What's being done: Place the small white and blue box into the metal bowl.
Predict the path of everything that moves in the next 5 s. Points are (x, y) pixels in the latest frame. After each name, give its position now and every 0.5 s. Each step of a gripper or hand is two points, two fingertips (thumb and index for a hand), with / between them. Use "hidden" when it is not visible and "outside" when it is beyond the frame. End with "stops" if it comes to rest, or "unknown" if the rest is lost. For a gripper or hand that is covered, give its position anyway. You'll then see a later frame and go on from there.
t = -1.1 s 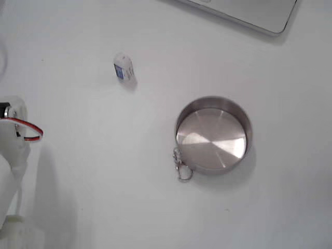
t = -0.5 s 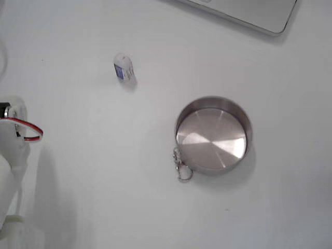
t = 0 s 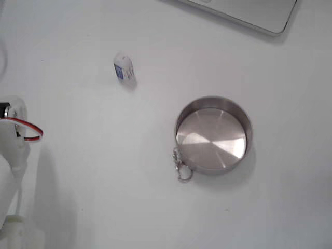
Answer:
white robot gripper: outside outside outside outside (89, 42)/(93, 45) (90, 62)/(105, 65) (94, 78)/(124, 86) (101, 71)/(138, 81) (107, 60)/(145, 71) (113, 54)/(149, 65) (120, 55)/(145, 63)

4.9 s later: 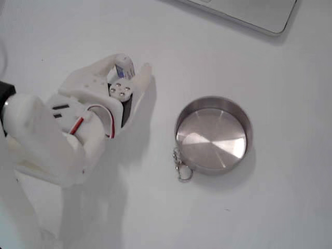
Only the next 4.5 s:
small white and blue box: (125, 68) (115, 73) (154, 87) (193, 101) (195, 126) (195, 136) stops
white robot gripper: (120, 55)/(148, 64) (119, 55)/(131, 60) (161, 69)/(172, 77) (202, 83)/(214, 94) (218, 101)/(233, 117) (168, 48)/(177, 52) outside outside outside outside
human hand: outside outside outside outside outside outside (329, 63)/(322, 73) (330, 83)/(327, 95) outside outside

